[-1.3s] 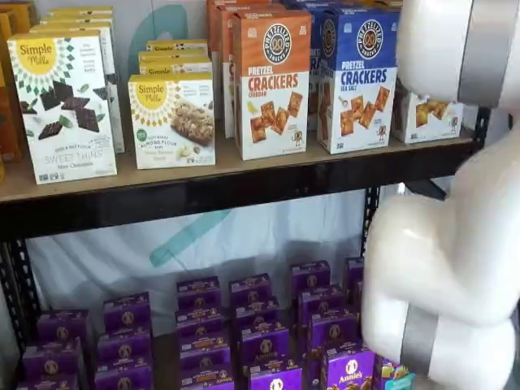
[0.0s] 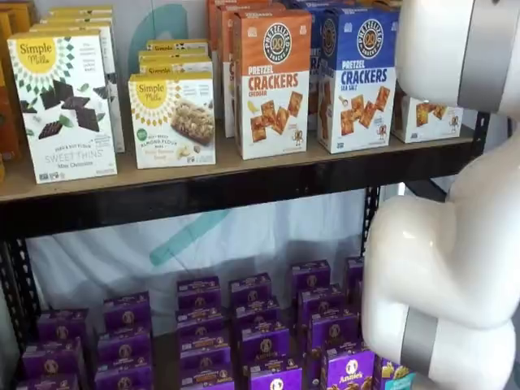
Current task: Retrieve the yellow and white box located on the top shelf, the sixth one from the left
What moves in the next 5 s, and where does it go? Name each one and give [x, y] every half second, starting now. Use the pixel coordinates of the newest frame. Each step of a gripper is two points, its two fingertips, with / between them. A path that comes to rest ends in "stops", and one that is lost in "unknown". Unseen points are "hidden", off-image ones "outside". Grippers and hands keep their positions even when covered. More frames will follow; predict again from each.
white robot arm gripper: [433, 55]/[498, 55] [424, 60]/[489, 60] [424, 50]/[489, 50] [423, 46]/[488, 46] [423, 42]/[486, 42] [422, 39]/[484, 39] [421, 37]/[483, 37] [421, 36]/[480, 36] [421, 36]/[477, 36] stops

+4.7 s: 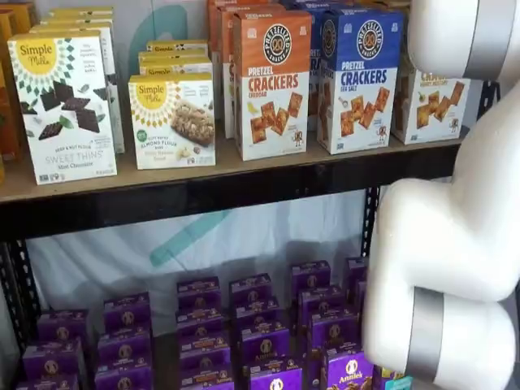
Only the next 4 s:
yellow and white pretzel cracker box: [435, 76] [436, 76] [436, 76] [436, 74] [442, 70] [448, 75] [448, 96] [440, 114] [431, 128]
white robot arm gripper: [422, 36]/[474, 36] [422, 36]/[474, 36] [422, 36]/[474, 36] [423, 35]/[474, 35] [428, 33]/[481, 34] [433, 38]/[489, 40] [432, 55]/[492, 58] [426, 70]/[488, 73] [418, 82]/[482, 85]

